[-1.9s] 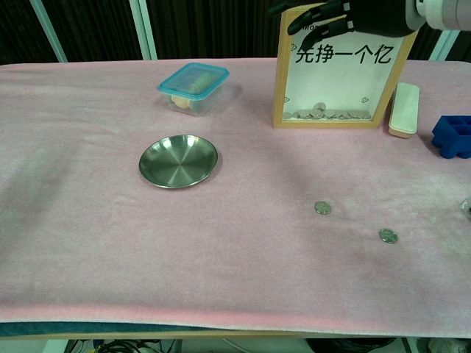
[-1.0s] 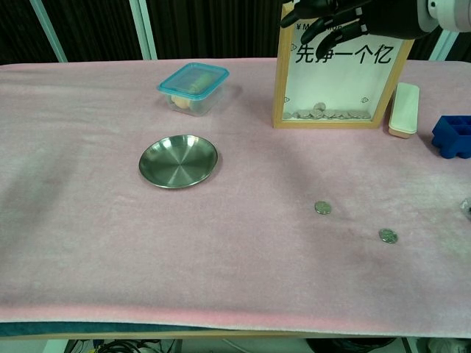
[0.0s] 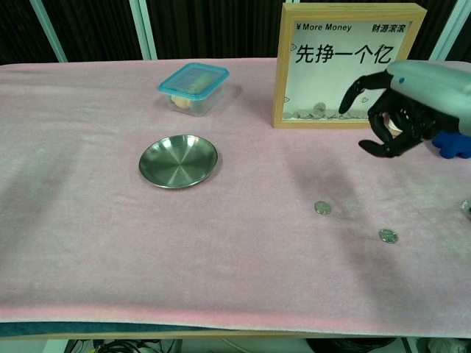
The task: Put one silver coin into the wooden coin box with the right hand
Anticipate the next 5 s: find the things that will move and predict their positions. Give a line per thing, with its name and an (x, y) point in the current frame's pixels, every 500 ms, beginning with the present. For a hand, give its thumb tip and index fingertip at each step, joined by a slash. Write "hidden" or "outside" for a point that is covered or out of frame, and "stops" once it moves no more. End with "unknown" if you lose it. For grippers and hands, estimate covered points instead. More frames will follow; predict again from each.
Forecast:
right robot hand: (361, 143)/(341, 112) (353, 200)/(335, 168) (348, 217)/(332, 189) (339, 216)/(327, 195) (332, 215)/(323, 198) (329, 217)/(320, 201) stops

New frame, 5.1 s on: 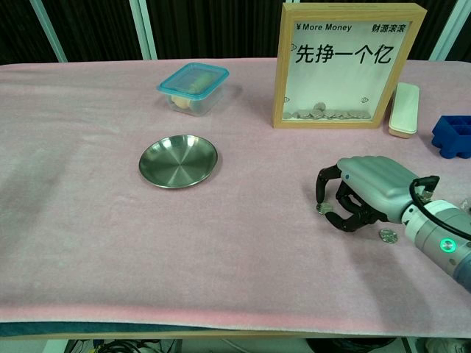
silver coin: (325, 209) (325, 209) (325, 207) (325, 207) (321, 201) (318, 181) (327, 84) hidden hidden hidden (344, 0)
right robot hand: (327, 214)/(320, 202) (325, 215)/(319, 205) (327, 214)/(322, 204) (325, 210)/(322, 204) (321, 204)/(320, 199) (317, 183)/(317, 178) (325, 85)/(326, 80) outside outside outside outside

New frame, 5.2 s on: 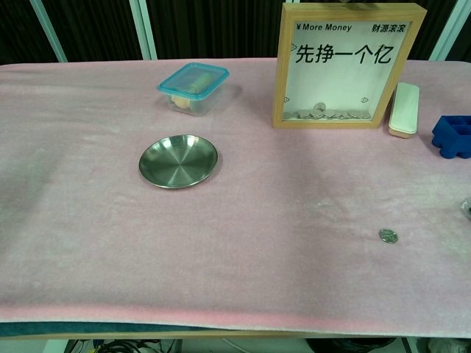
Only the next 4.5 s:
silver coin: (344, 0) (345, 2) (348, 4) (351, 5) (354, 6) (355, 6) hidden hidden hidden hidden
right robot hand: outside (352, 2)/(346, 0) (354, 5)/(349, 0) (357, 6)/(351, 1) (359, 7)/(354, 2) (359, 7)/(356, 1) (358, 7)/(357, 0) outside outside outside

